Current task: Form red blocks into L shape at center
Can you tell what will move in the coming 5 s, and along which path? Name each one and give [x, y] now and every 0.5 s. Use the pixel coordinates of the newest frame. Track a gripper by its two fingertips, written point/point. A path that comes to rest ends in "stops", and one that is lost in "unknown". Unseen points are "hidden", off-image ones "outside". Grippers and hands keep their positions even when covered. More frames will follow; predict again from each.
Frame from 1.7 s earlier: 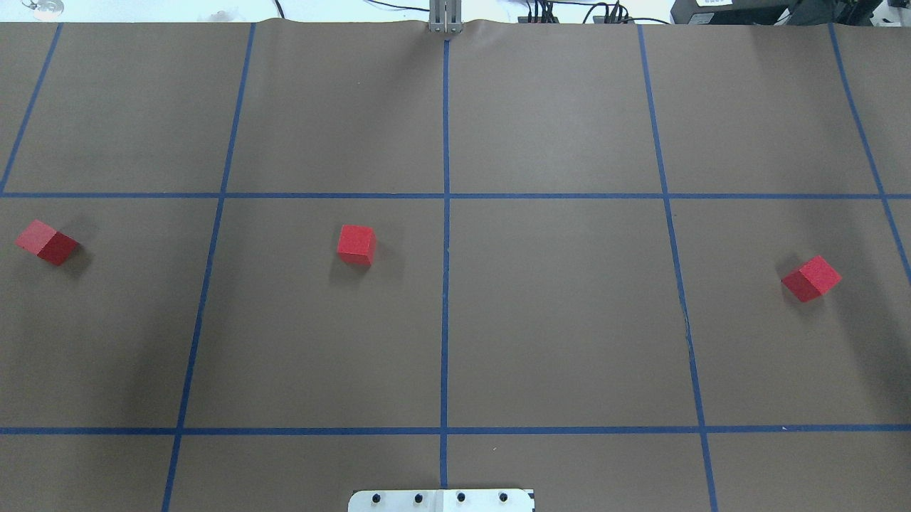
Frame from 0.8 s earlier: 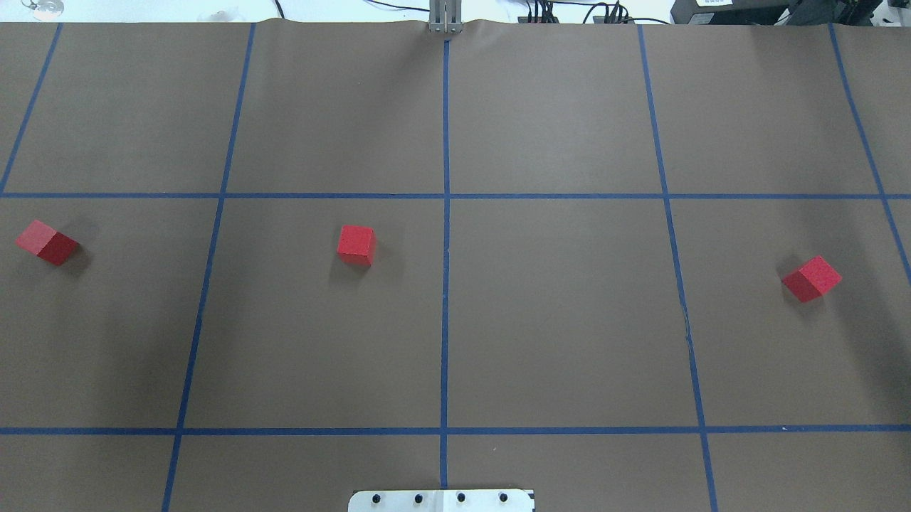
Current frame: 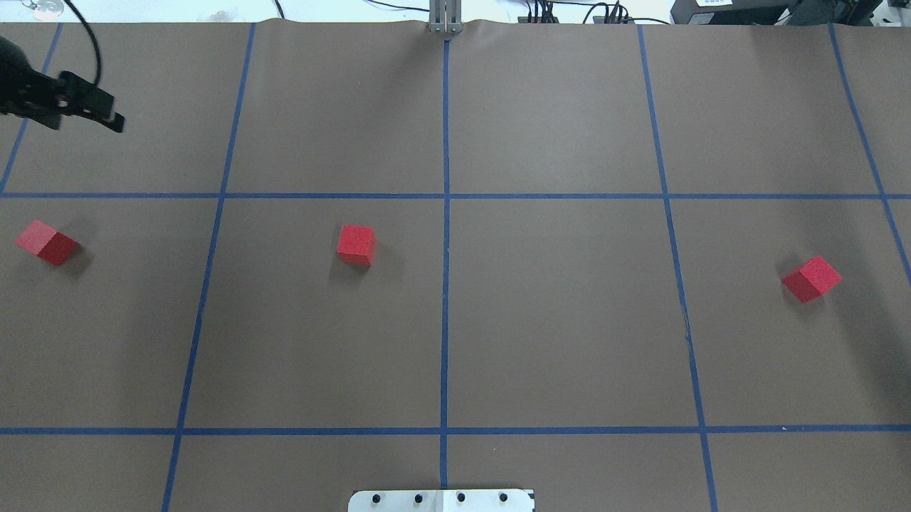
red cube: [356, 245] [356, 245] [356, 245] [356, 245] [356, 245] [357, 245] [359, 243] [376, 234] [406, 219] [436, 204] [443, 209]
robot's left gripper: [60, 123]/[118, 127] [232, 193]/[290, 194] [292, 205]/[346, 206] [314, 222]/[365, 224] [322, 238]/[372, 241] [330, 243]/[380, 246] [334, 245]/[377, 247] [363, 239]/[392, 237] [410, 214]/[440, 209] [422, 205]/[451, 202] [429, 211]/[457, 209]

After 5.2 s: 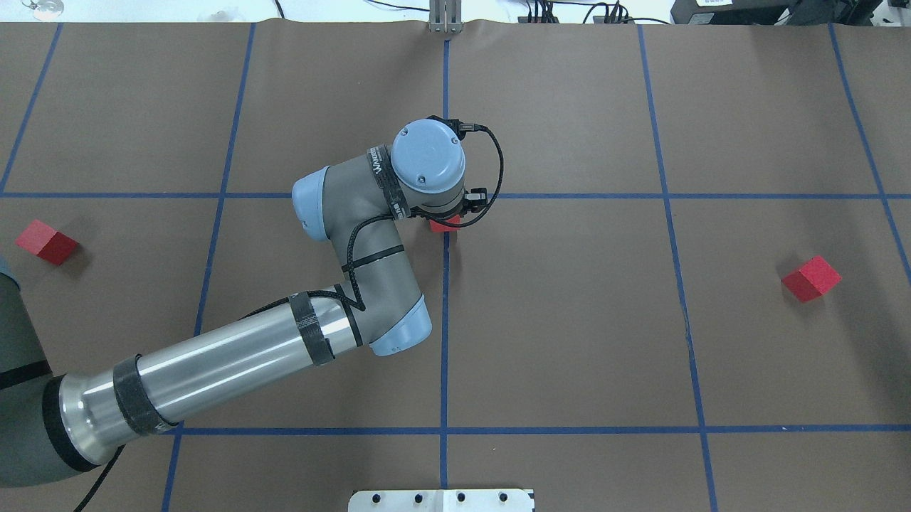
red cube: [810, 279] [810, 279] [810, 279] [810, 279] [810, 279] [810, 279] [810, 279] [809, 279] [809, 279] [775, 230] [739, 177]
robot's left gripper: [430, 214]/[459, 212] [424, 205]/[474, 203] [399, 140]/[454, 131] [284, 90]/[343, 78] [178, 83]/[237, 72] [139, 80]/[198, 70] [140, 83]/[199, 74] [139, 85]/[198, 76] [139, 85]/[198, 76] [139, 86]/[198, 77] [122, 90]/[181, 84]
robot's right gripper: outside outside outside outside [838, 259]/[871, 233] [805, 284]/[835, 255] [805, 295]/[835, 267] [802, 300]/[832, 273] [803, 296]/[823, 279] [813, 272]/[832, 257] [749, 198]/[772, 185]

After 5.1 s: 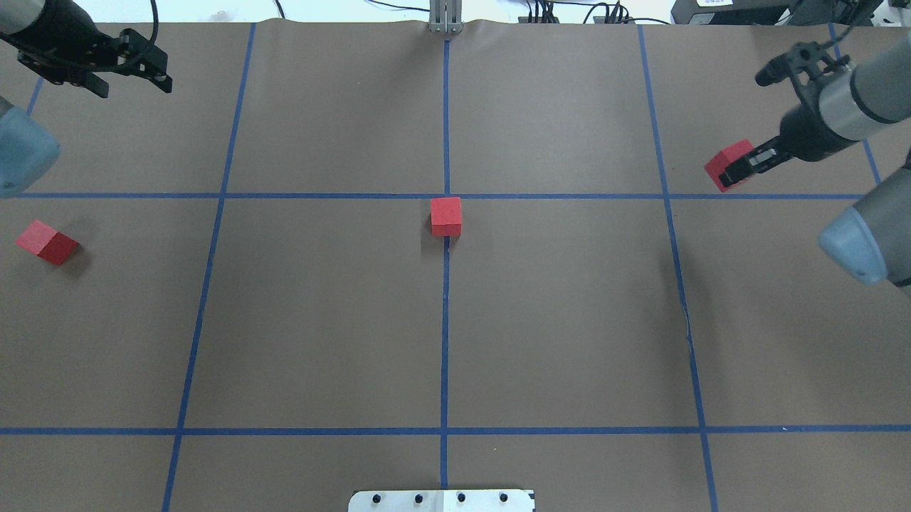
red cube: [732, 165] [589, 193] [486, 250] hidden hidden hidden hidden hidden hidden hidden hidden
robot's left gripper: [109, 91]/[168, 88] [40, 103]/[98, 109] [26, 111]/[85, 119] stops
robot's right gripper: [723, 184]/[747, 172] [566, 206]/[596, 200] [468, 268]/[500, 264] [423, 278]/[455, 275] [430, 267]/[461, 264] [438, 258]/[468, 255] [434, 256]/[464, 253] [433, 253]/[463, 250] [433, 249]/[462, 246] stops

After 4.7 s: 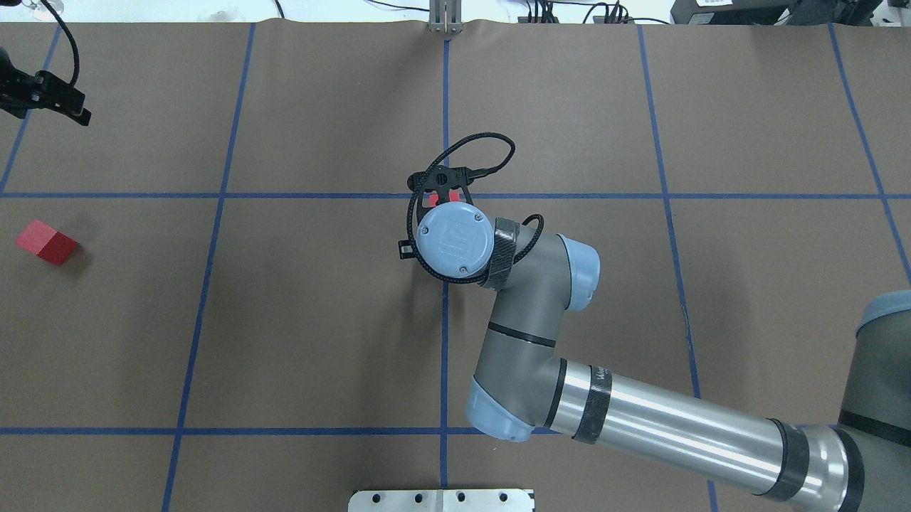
robot's left gripper: [28, 113]/[86, 120] [28, 113]/[86, 120] [27, 113]/[85, 120] [27, 113]/[85, 120] [27, 112]/[85, 119] [27, 113]/[85, 119] [27, 112]/[85, 119] [27, 112]/[85, 119] [19, 122]/[76, 129] outside/[49, 160] outside/[12, 214]
robot's right gripper: [429, 247]/[459, 243] [432, 242]/[461, 238] [433, 241]/[462, 236] [433, 241]/[463, 236] [435, 239]/[464, 235] [436, 238]/[465, 234] [435, 239]/[468, 234] [429, 236]/[475, 229] [422, 214]/[475, 207] [459, 173]/[515, 170] [500, 159]/[557, 156]

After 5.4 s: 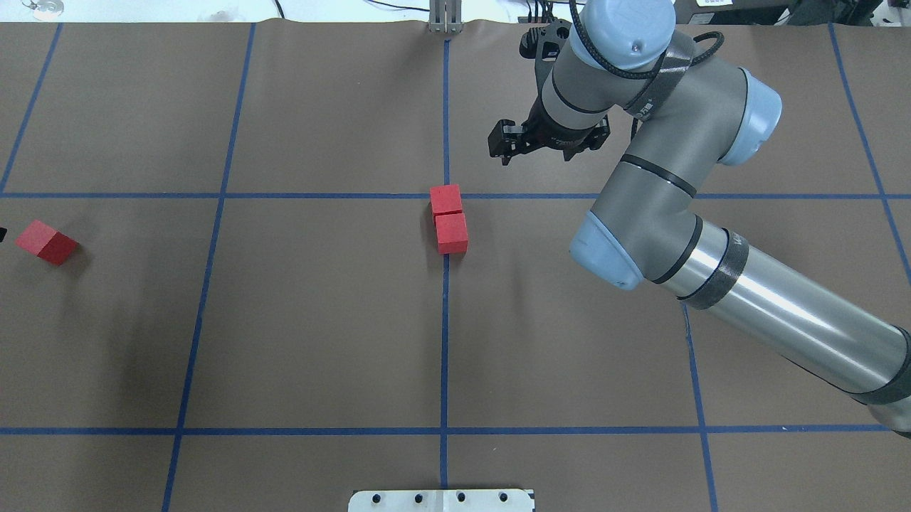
red cube: [48, 242] [48, 242] [48, 242] [48, 242] [48, 243] [49, 243] [53, 240] [58, 235] [62, 231] [85, 196] [123, 145]
robot's left gripper: outside/[2, 235] outside/[33, 244] [14, 236]/[52, 257] [9, 238]/[49, 260] [8, 233]/[49, 253] [11, 230]/[53, 251] [23, 242]/[63, 262] [24, 247]/[59, 265] [40, 244]/[64, 257] [72, 205]/[95, 219] [111, 149]/[132, 164]

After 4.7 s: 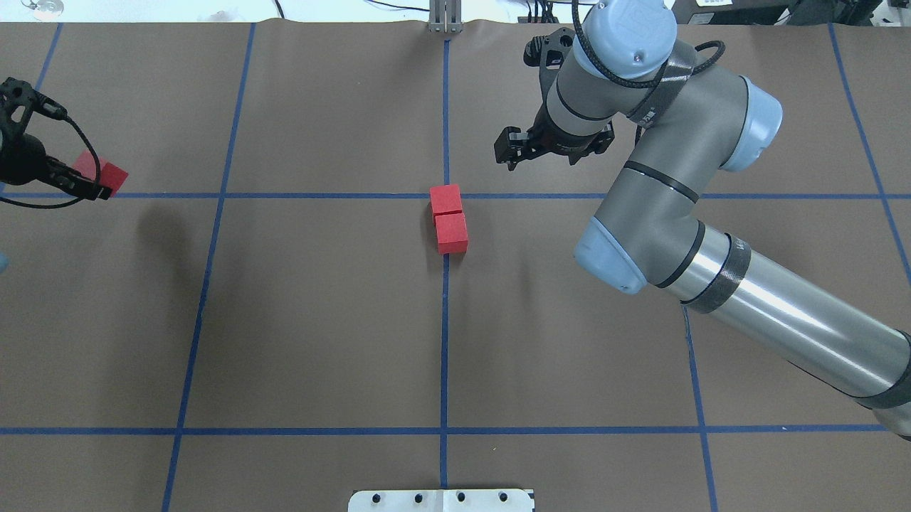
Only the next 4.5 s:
red cube: [98, 175] [141, 134] [185, 137] [233, 141] [293, 144] [334, 163] [372, 183] [399, 195] [410, 201] [413, 203]
robot's left gripper: [85, 182]/[108, 196] [127, 134]/[148, 151] [177, 141]/[196, 160] [219, 141]/[235, 161] [281, 143]/[296, 165] [316, 153]/[322, 178] [366, 180]/[369, 206] [388, 189]/[392, 214] [400, 197]/[404, 222] [402, 199]/[407, 224]
robot's right gripper: [512, 165]/[567, 160] [513, 162]/[569, 157] [516, 159]/[572, 154] [539, 143]/[595, 140] [640, 109]/[695, 110] [734, 91]/[786, 94] [768, 96]/[821, 100] stops

